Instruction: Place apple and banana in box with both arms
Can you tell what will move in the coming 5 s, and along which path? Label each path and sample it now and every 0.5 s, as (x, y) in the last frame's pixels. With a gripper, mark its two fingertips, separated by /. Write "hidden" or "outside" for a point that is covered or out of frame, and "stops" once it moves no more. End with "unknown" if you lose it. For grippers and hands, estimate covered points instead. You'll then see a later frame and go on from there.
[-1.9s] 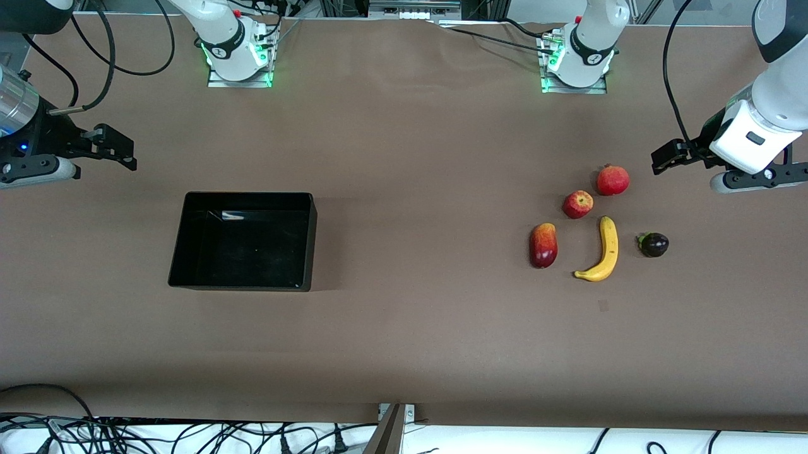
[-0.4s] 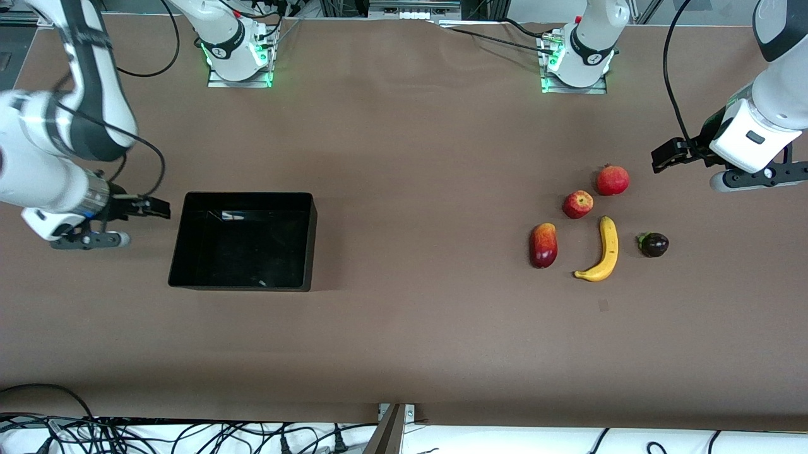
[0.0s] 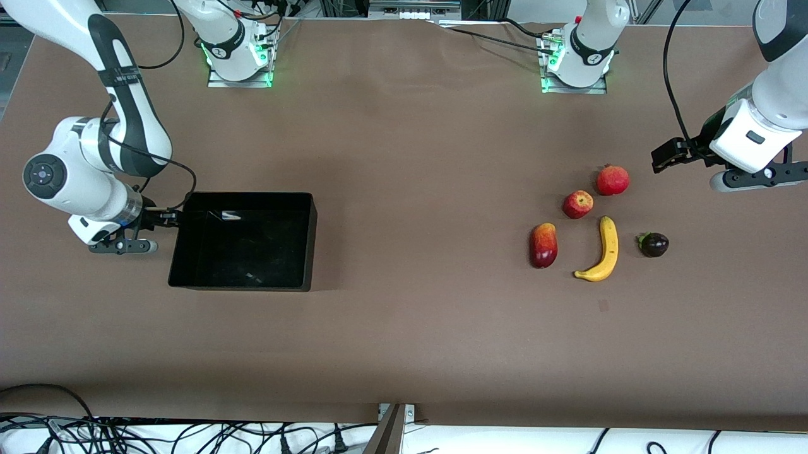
black box: (244, 241) (244, 241) (242, 244) (285, 241) (367, 228) (433, 225) (465, 221) (471, 216) stops
robot's left gripper: (656, 169)/(703, 163) (656, 169)/(703, 163) (656, 169)/(704, 163) (656, 169)/(704, 163) (655, 160)/(703, 154) (654, 169)/(702, 163) (638, 168)/(684, 166) (605, 188)/(645, 193) (579, 201)/(614, 208) (563, 205)/(595, 212) (564, 199)/(588, 205)
robot's right gripper: (154, 227)/(187, 227) (167, 228)/(192, 229) (184, 230)/(186, 230) (218, 239)/(220, 239) (297, 221)/(299, 221) (371, 206)/(373, 206) (406, 201)/(408, 201) (408, 202)/(410, 202) (407, 202)/(411, 202) (383, 214)/(411, 214) (273, 221)/(316, 223)

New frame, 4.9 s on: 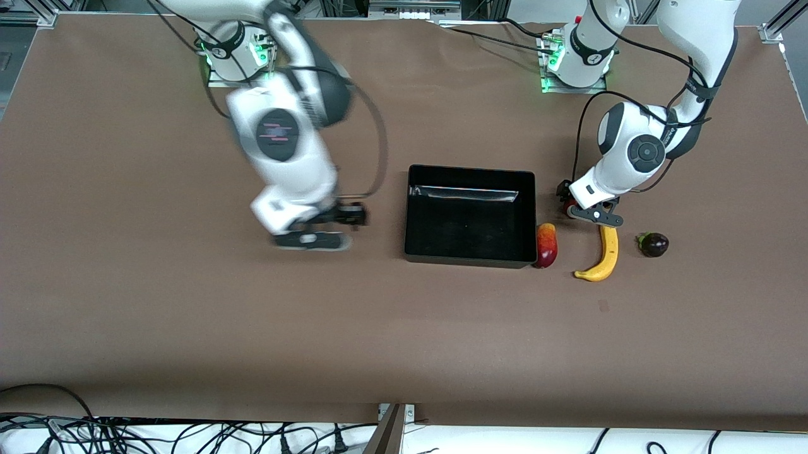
red apple: (578, 204) (586, 199) hidden hidden (496, 199) stops
yellow banana: (605, 251) (605, 251) (605, 251) (605, 251) (605, 251) (605, 251) (605, 251) (605, 251) (604, 250) (596, 244) (540, 221)
robot's left gripper: (562, 199)/(590, 206) (576, 194)/(601, 201) (540, 182)/(568, 184) (483, 194)/(508, 194) (480, 202)/(504, 202) (492, 201)/(526, 200) (565, 222)/(602, 230) (590, 247)/(623, 264) (591, 249)/(613, 260) (602, 248)/(613, 253) (563, 222)/(577, 224)
robot's right gripper: (312, 225)/(353, 227) (179, 191)/(226, 191) (110, 159)/(155, 155) (99, 161)/(146, 157) (88, 162)/(137, 159) (86, 162)/(136, 159) (89, 163)/(138, 159) (92, 167)/(141, 163) (90, 169)/(139, 166) (91, 175)/(139, 172) (91, 175)/(139, 173)

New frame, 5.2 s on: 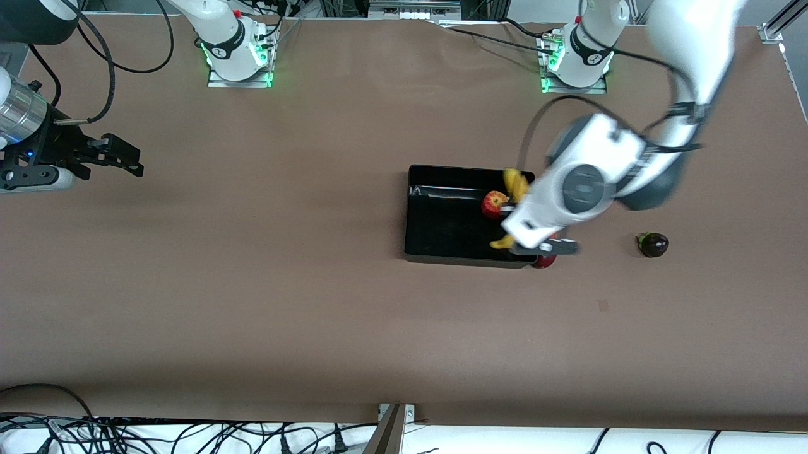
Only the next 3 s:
yellow banana: (516, 211) (460, 215) (447, 221) stops
robot's left gripper: (514, 213)/(528, 213) (443, 213)/(455, 211) (445, 221)/(466, 215) (509, 229)/(548, 224) (608, 207)/(655, 209) (670, 178)/(720, 180) (680, 164)/(732, 164)

